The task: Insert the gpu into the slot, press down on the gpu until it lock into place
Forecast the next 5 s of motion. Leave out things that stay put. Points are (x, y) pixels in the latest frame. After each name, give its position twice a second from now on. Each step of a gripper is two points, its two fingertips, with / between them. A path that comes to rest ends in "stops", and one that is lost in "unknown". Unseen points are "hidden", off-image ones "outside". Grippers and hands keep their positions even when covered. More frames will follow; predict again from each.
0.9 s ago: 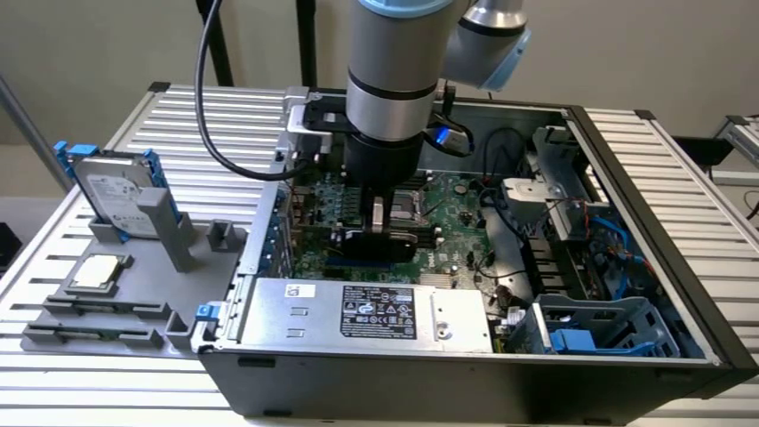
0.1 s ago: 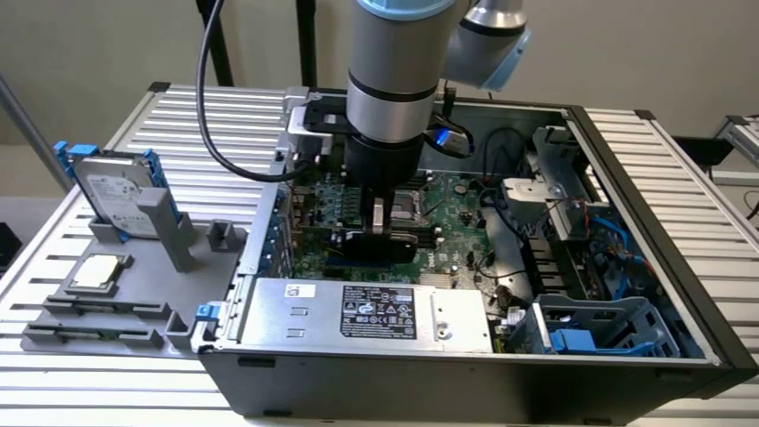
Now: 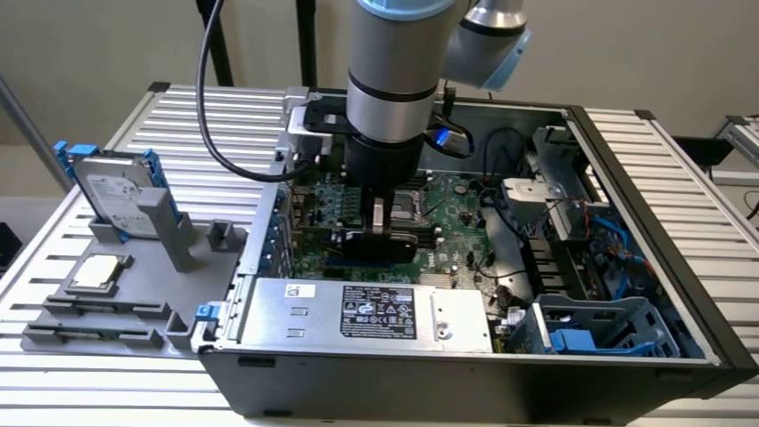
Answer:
gripper: (370, 234)/(370, 244) (369, 233)/(369, 243) (369, 234)/(369, 244) (369, 237)/(369, 247) (369, 236)/(369, 247) (369, 223)/(370, 238) (370, 211)/(371, 226) (368, 208)/(368, 222) (363, 215)/(363, 216) (358, 217)/(358, 218) (358, 221)/(358, 222)

